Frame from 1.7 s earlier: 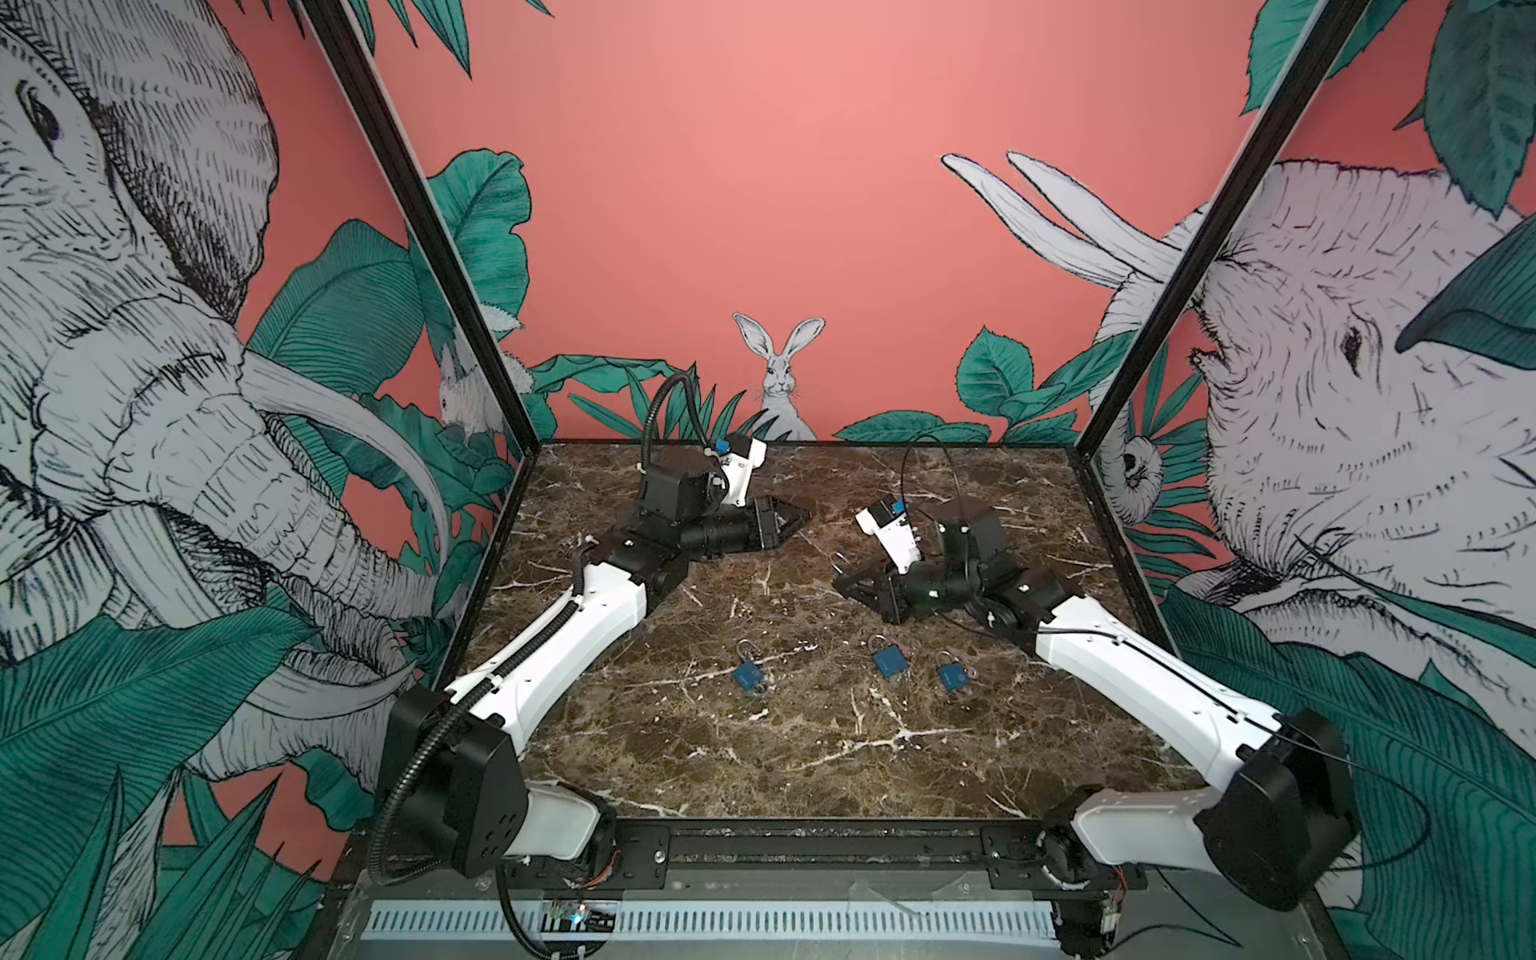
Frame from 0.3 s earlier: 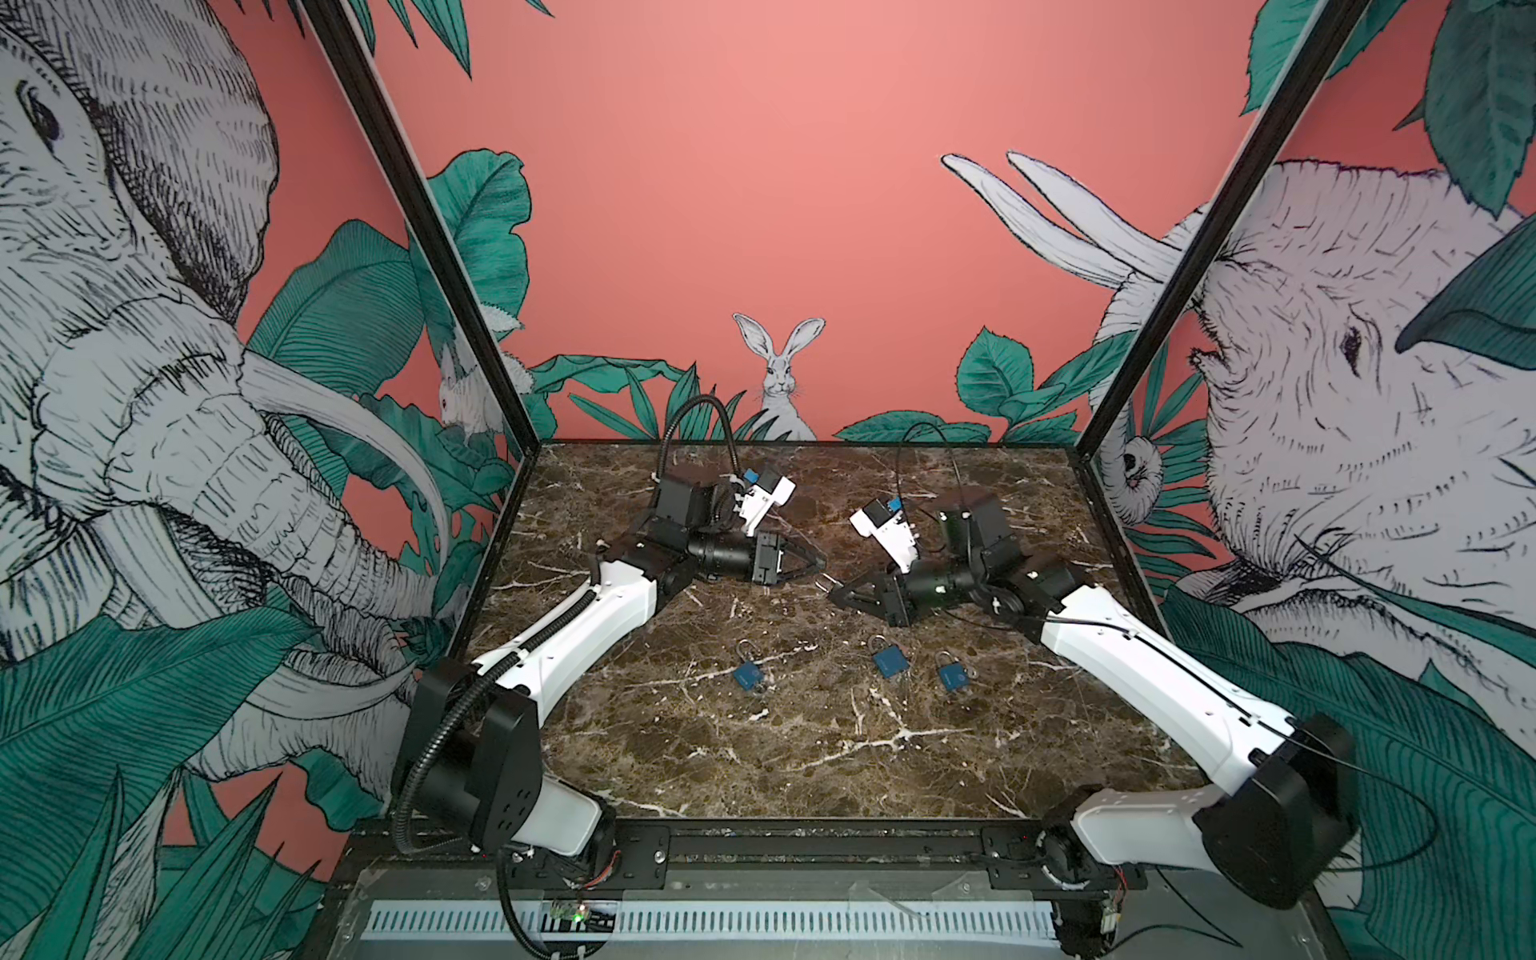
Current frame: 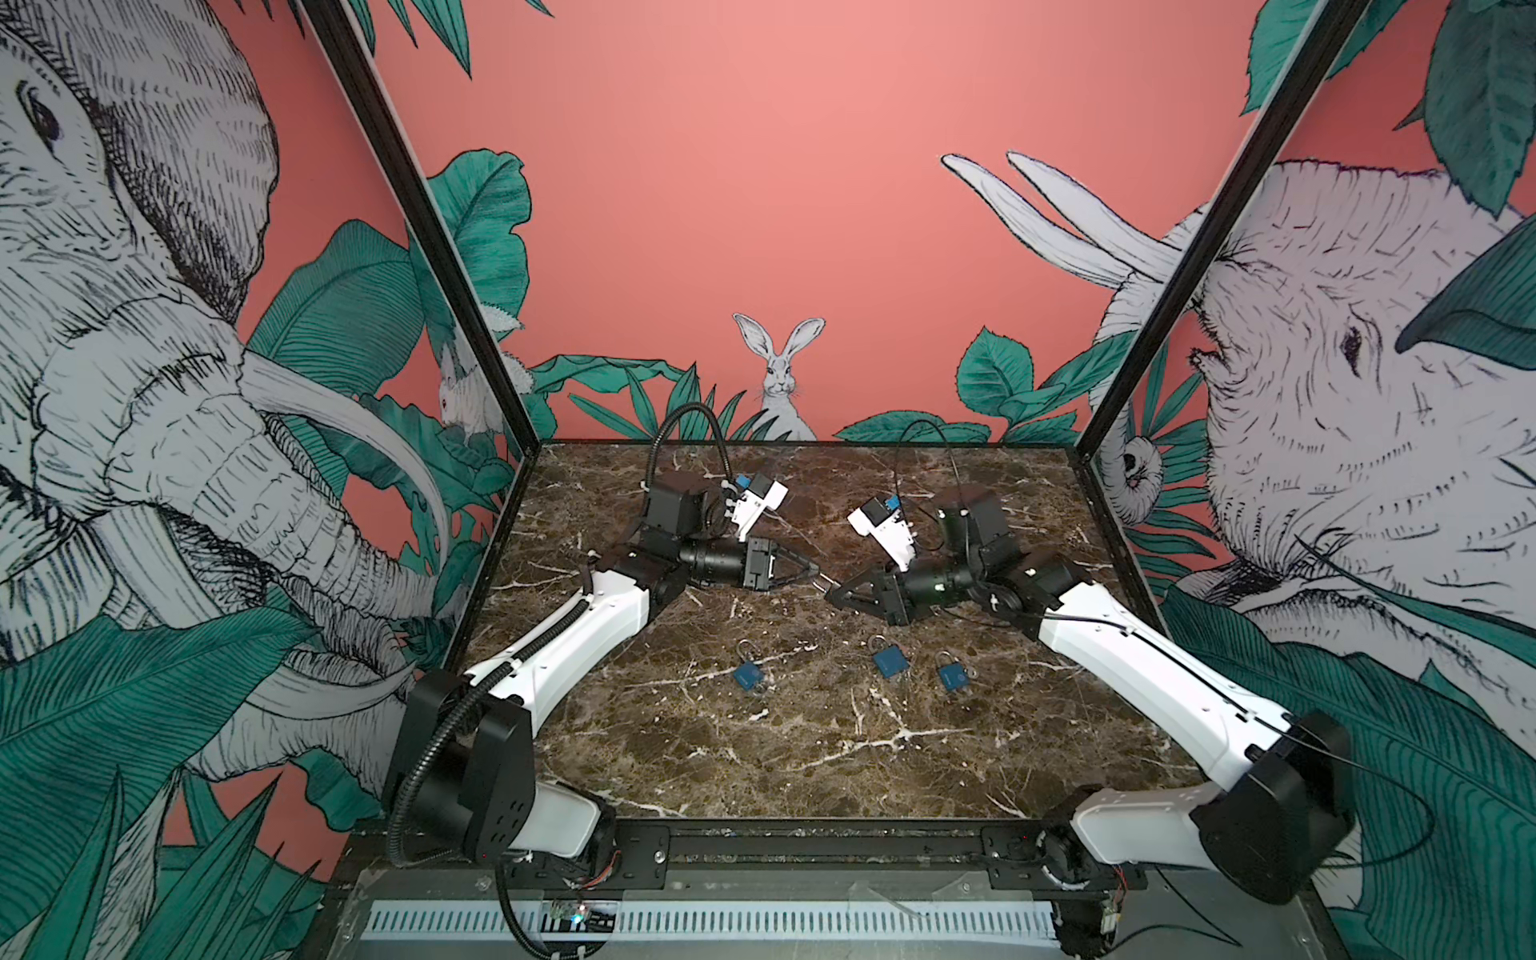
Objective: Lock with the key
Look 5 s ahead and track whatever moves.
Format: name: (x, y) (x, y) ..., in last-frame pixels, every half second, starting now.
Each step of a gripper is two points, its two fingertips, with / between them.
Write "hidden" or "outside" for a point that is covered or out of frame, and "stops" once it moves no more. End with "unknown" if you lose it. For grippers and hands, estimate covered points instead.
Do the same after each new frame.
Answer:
robot's left gripper: (809, 568)/(814, 568) (809, 569)/(813, 569) (810, 573)/(812, 573) (810, 573)/(812, 573) (810, 574)/(811, 574) (809, 573)/(809, 573) (815, 571)/(815, 571) (819, 586)/(820, 586) (824, 595)/(824, 595) (818, 573)/(819, 573) (816, 572)/(818, 572)

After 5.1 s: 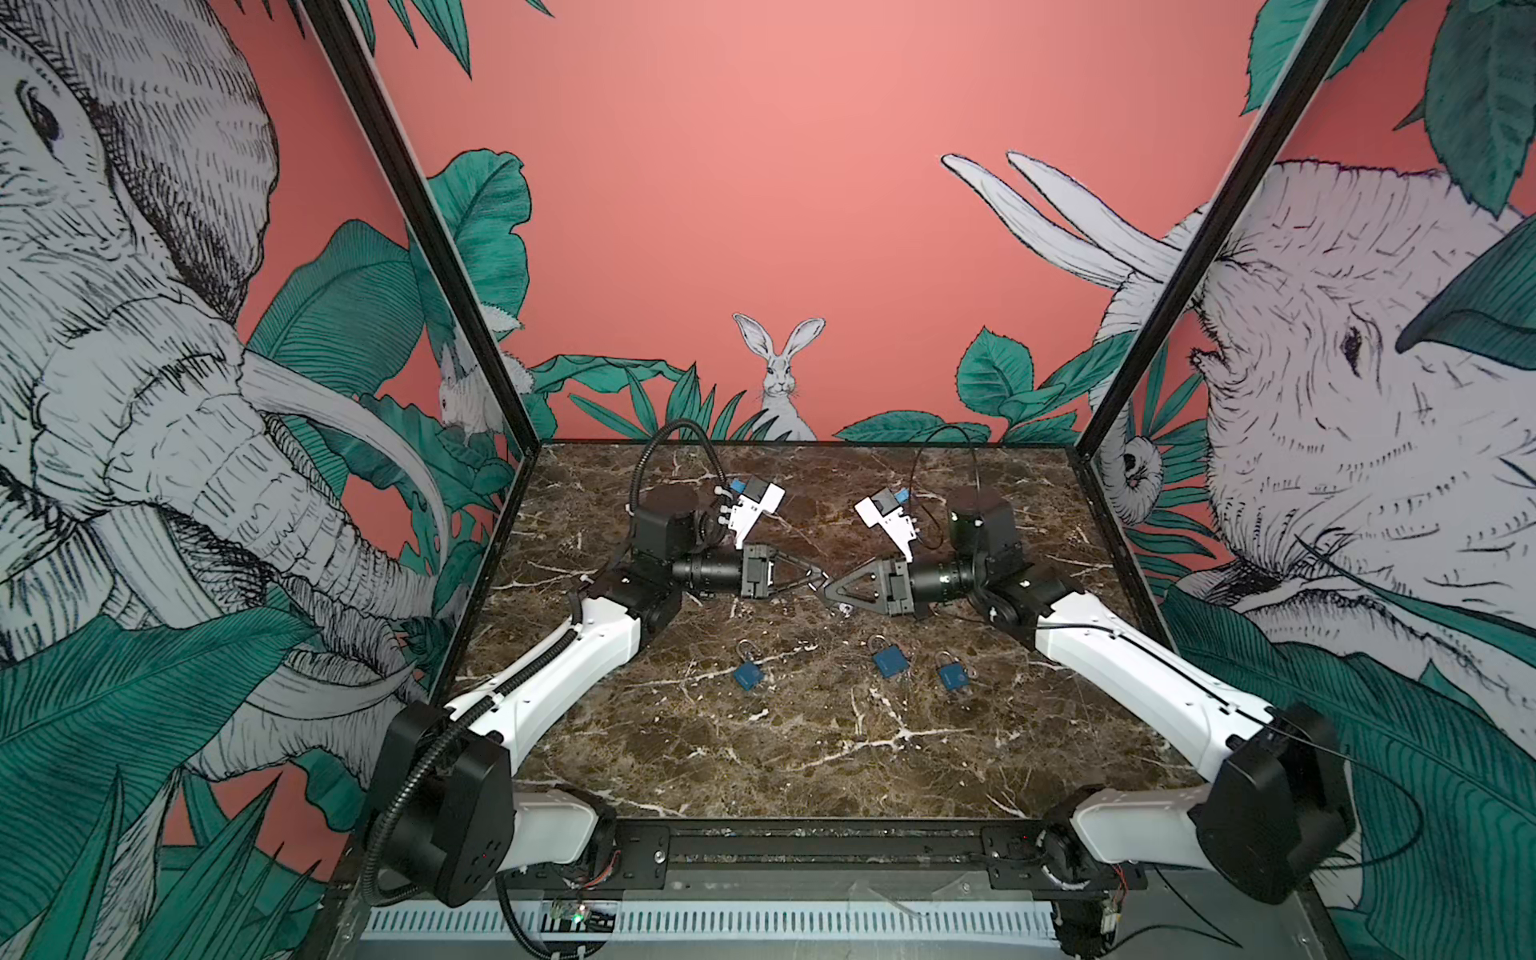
black padlock: (828, 588) (823, 586) (816, 578) (811, 573) (810, 570) (808, 567) (803, 563) (785, 555) (807, 569) (839, 580) (849, 580)
small silver key: (842, 607) (840, 607) (836, 598) (832, 591) (830, 587) (829, 583) (830, 580) (839, 575) (868, 579) (895, 584) (898, 586)
robot's left gripper: (816, 572)/(818, 572) (817, 577)/(818, 577) (813, 572)/(814, 572) (800, 554)/(801, 554) (799, 553)/(800, 553) (799, 552)/(800, 552) (795, 546)/(795, 545) (768, 526)/(769, 526) (801, 561)/(803, 560) (833, 567)/(834, 566) (848, 568)/(849, 568)
robot's right gripper: (827, 595)/(828, 594) (825, 595)/(826, 594) (824, 594)/(826, 591) (825, 594)/(828, 592) (828, 583)/(829, 583) (826, 582)/(827, 581) (825, 580)/(825, 580) (839, 583)/(839, 583) (875, 579)/(875, 579) (898, 581)/(898, 581) (898, 585)/(898, 585)

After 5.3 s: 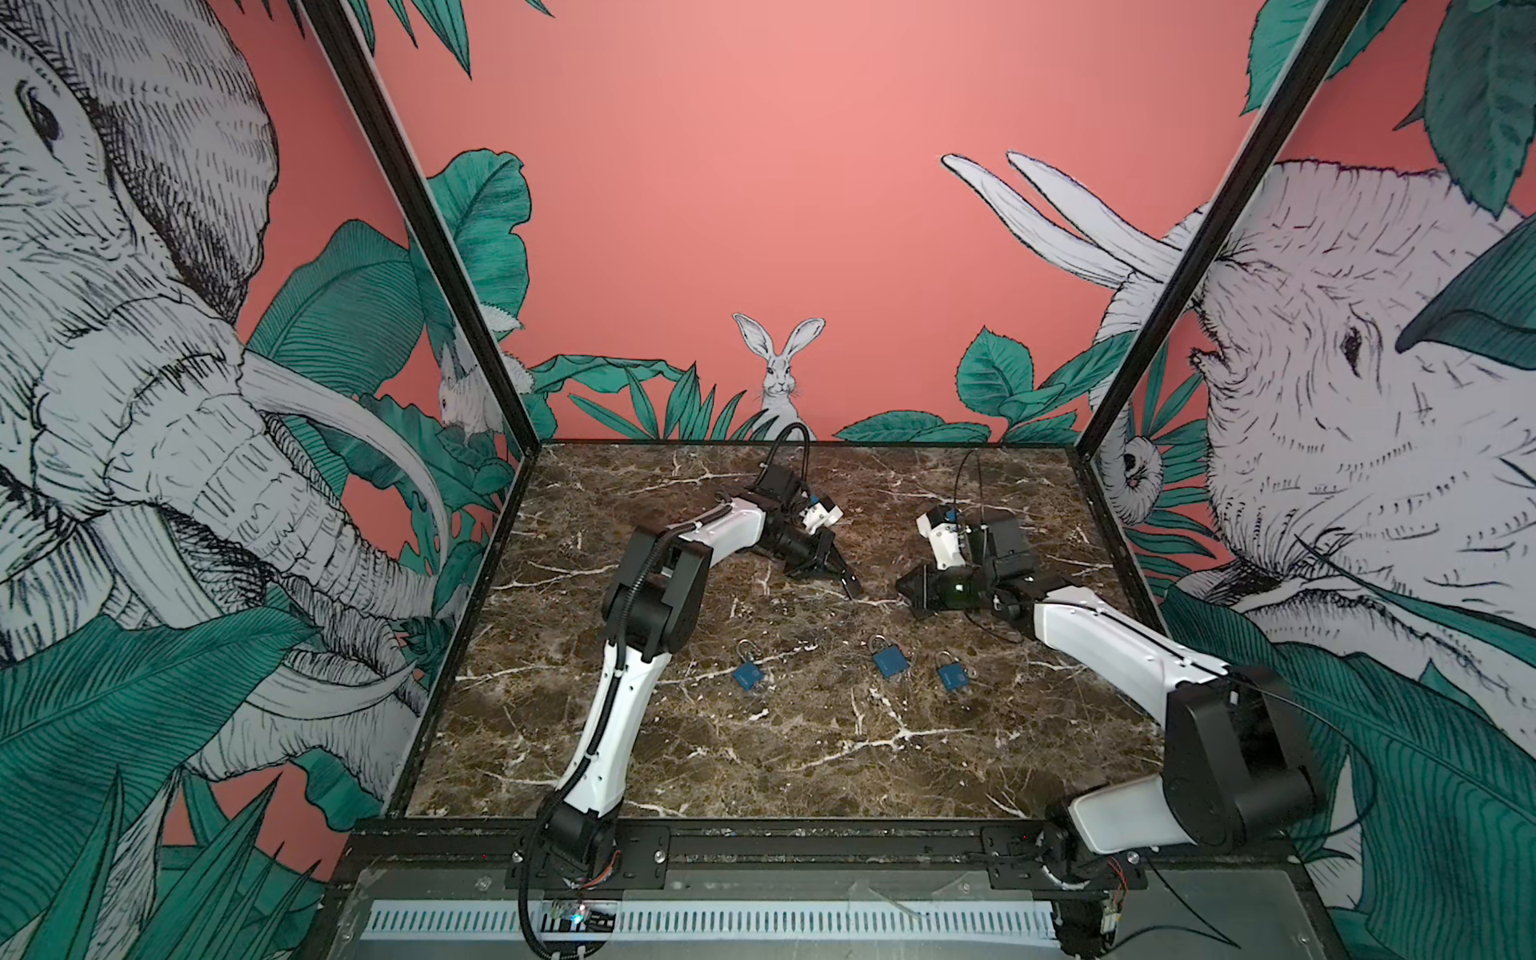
robot's left gripper: (849, 575)/(850, 574) (848, 580)/(850, 580) (838, 576)/(847, 573) (797, 542)/(806, 537) (798, 526)/(807, 522) (801, 523)/(809, 520) (784, 535)/(792, 532) (705, 565)/(715, 561) (641, 616)/(652, 609) stops
robot's right gripper: (896, 585)/(896, 585) (894, 583)/(894, 583) (889, 580)/(889, 580) (871, 588)/(871, 588) (864, 584)/(864, 584) (859, 585)/(867, 587) (864, 581)/(872, 581) (840, 618)/(850, 614) (769, 686)/(788, 667) (735, 690)/(758, 665) (737, 690)/(756, 670)

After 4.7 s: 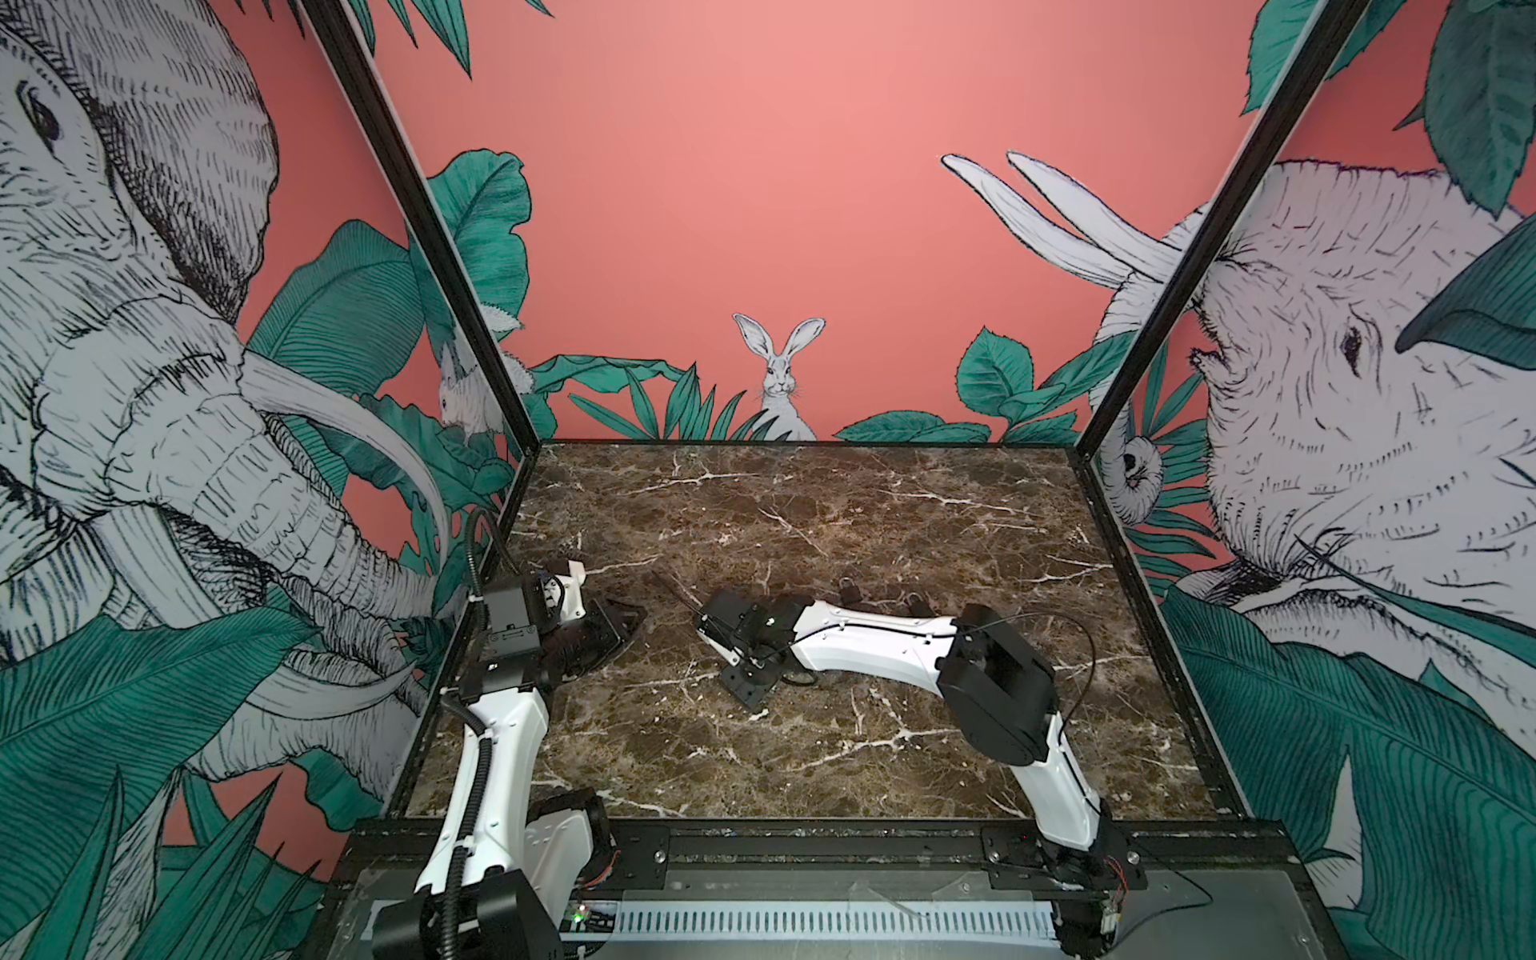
robot's left gripper: (633, 618)/(641, 609) (632, 618)/(641, 610) (632, 618)/(640, 609) (632, 618)/(640, 610) (632, 618)/(640, 610) (650, 610)/(658, 604) (724, 613)/(733, 609) (758, 605)/(768, 601) (761, 598)/(771, 595) stops
robot's right gripper: (735, 693)/(758, 669) (740, 687)/(758, 669) (743, 683)/(757, 670) (745, 682)/(762, 666) (747, 680)/(760, 667) (759, 661)/(773, 648) (770, 641)/(784, 628) stops

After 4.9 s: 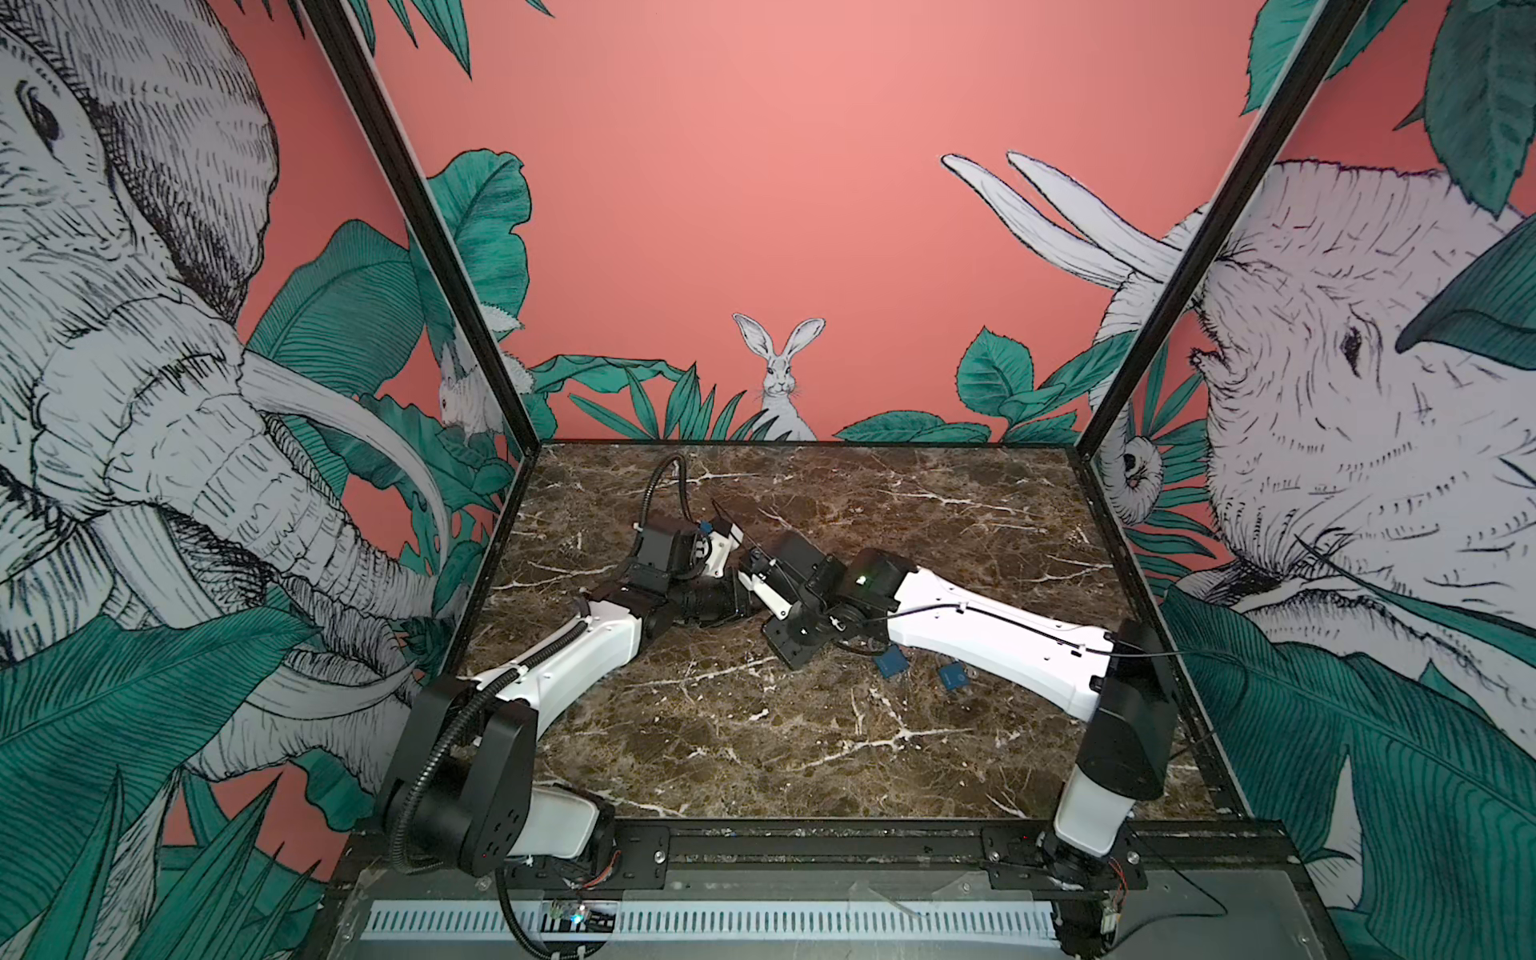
robot's left gripper: (771, 599)/(778, 596) (772, 598)/(780, 595) (777, 601)/(781, 599) (780, 599)/(782, 598) (777, 584)/(779, 582) (788, 571)/(789, 570) (789, 570)/(791, 569) (789, 568)/(790, 566) (766, 538)/(778, 535) (781, 566)/(788, 565) (783, 580)/(790, 579)
robot's right gripper: (771, 645)/(786, 632) (770, 644)/(784, 632) (770, 642)/(785, 630) (767, 638)/(783, 624) (808, 642)/(828, 625) (788, 621)/(802, 607) (788, 608)/(796, 599) (788, 605)/(791, 602) (792, 619)/(796, 615) (799, 631)/(802, 627) (807, 616)/(809, 614)

